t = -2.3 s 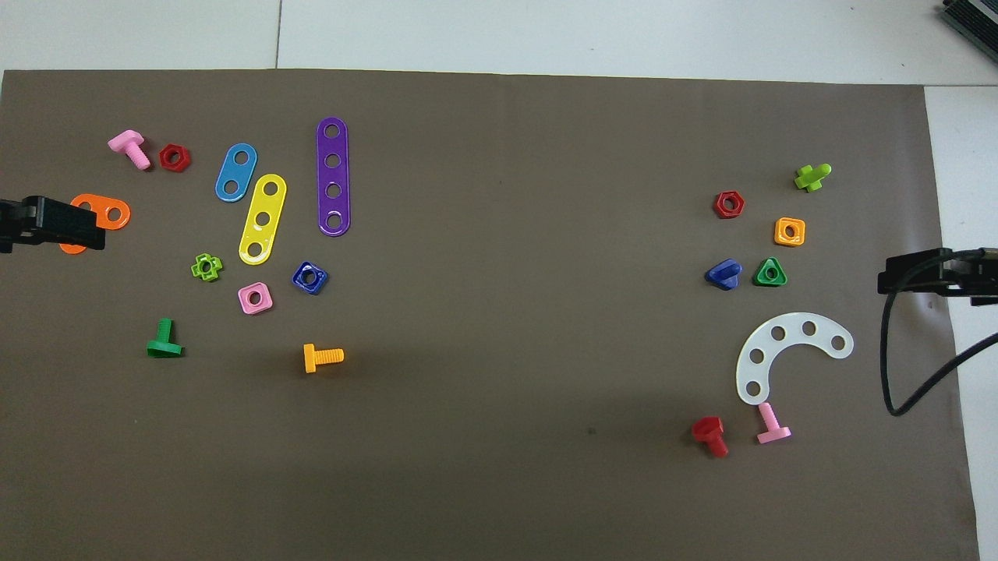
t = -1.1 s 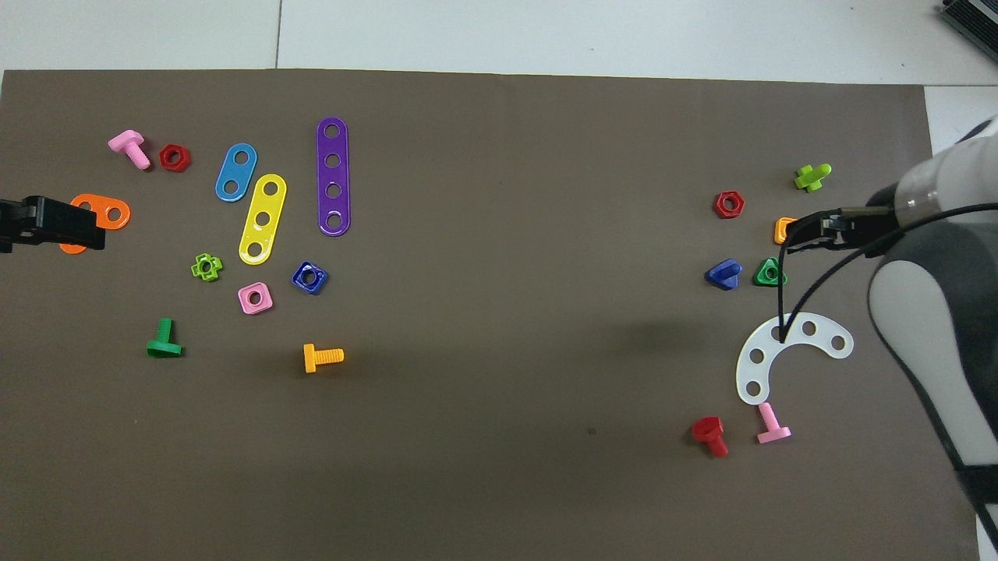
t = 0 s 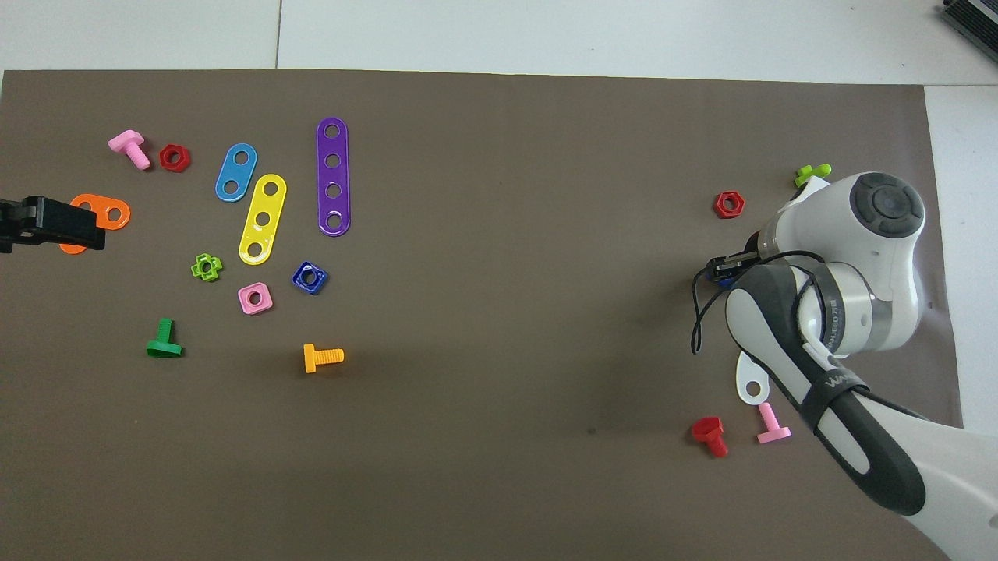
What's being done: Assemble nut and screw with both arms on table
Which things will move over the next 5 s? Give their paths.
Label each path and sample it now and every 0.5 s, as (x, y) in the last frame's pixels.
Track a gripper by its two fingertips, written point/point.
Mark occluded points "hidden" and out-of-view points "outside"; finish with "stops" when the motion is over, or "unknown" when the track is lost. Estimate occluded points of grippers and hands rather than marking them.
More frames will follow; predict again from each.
blue triangular-head screw: (724, 274) (724, 274) (724, 274) (719, 249) (685, 231) (630, 229) hidden hidden hidden (488, 284) (488, 284)
robot's left gripper: (93, 237)/(4, 240) (93, 237)/(4, 240) (93, 237)/(4, 240) (93, 237)/(4, 240) (93, 237)/(4, 240) (93, 237)/(4, 240) (93, 237)/(4, 240) (93, 237)/(4, 240) (105, 237)/(17, 239) (117, 238)/(29, 239) (135, 253)/(51, 252)
robot's right gripper: (750, 269)/(718, 274) (743, 269)/(718, 273) (734, 269)/(723, 271) (737, 253)/(726, 254) (676, 213)/(663, 212) (546, 237)/(533, 235) (489, 268)/(477, 266) (496, 277)/(485, 275) (506, 279)/(475, 273) (612, 222)/(551, 199) (802, 203)/(729, 186)

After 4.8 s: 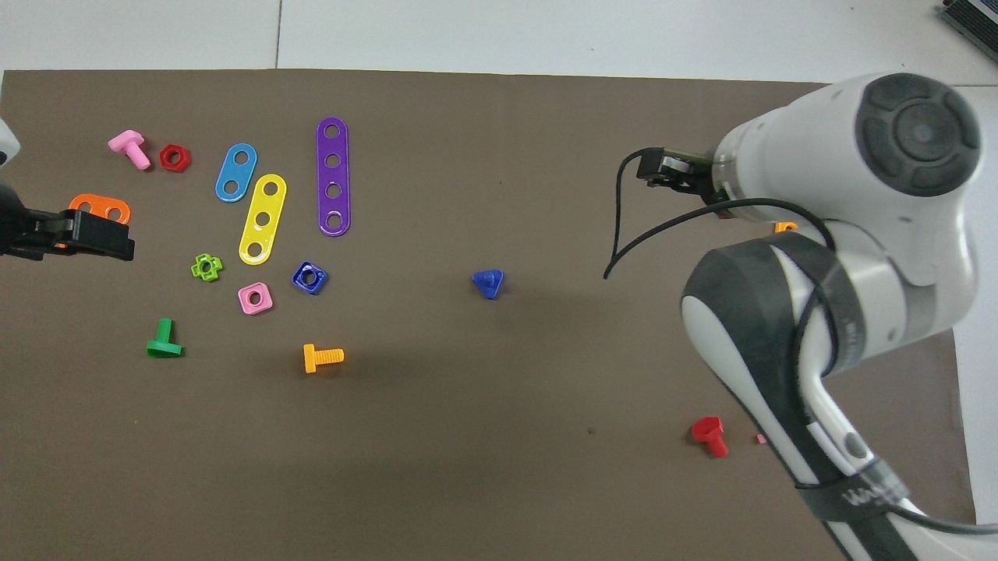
blue square nut: (310, 277) (310, 277) (310, 277) (310, 277) (310, 277) (311, 277) (314, 277) (317, 278) (319, 279) (319, 274) (329, 257)
robot's left gripper: (123, 248)/(37, 248) (185, 262)/(107, 257) (273, 240)/(208, 234) (325, 256)/(272, 248) (337, 271)/(289, 258) (332, 281)/(288, 263) (329, 289)/(290, 271) (327, 293)/(294, 277) (325, 290)/(298, 278) (322, 280)/(298, 269) (324, 267)/(299, 258)
robot's right gripper: (729, 200)/(661, 179) (892, 230)/(813, 216) (963, 263)/(875, 248) (960, 266)/(873, 251) (959, 266)/(872, 251) (978, 269)/(891, 256) stops

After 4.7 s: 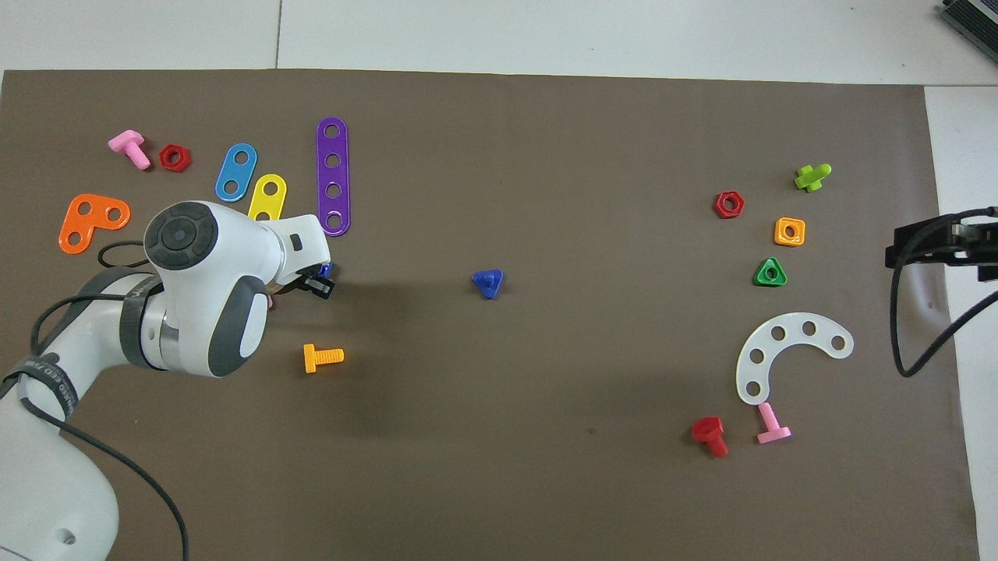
blue square nut: (318, 270) (339, 245) hidden hidden hidden hidden hidden hidden hidden hidden hidden
robot's left gripper: (321, 276)/(297, 265) (348, 260)/(321, 254) (426, 266)/(398, 264) (495, 289)/(467, 289) (503, 283)/(475, 284) (501, 278)/(473, 279) stops

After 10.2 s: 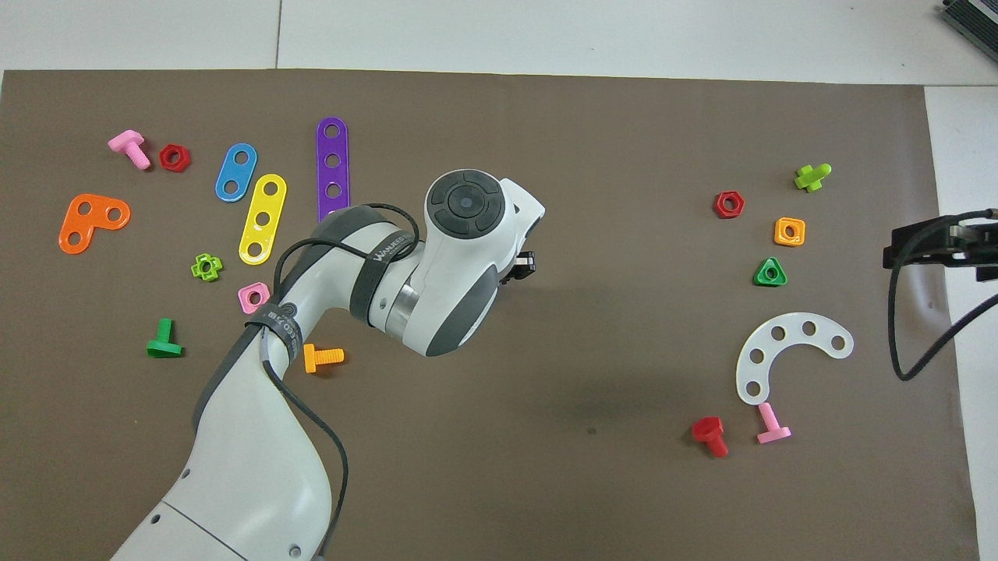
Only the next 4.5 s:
robot's left gripper: (500, 274)/(473, 277) (500, 274)/(473, 277) (504, 267)/(476, 272) (500, 274)/(473, 278) (501, 278)/(474, 282) (500, 282)/(472, 287) (512, 264)/(456, 275) (344, 198)/(276, 221) (176, 231)/(100, 244) (146, 246)/(61, 248)

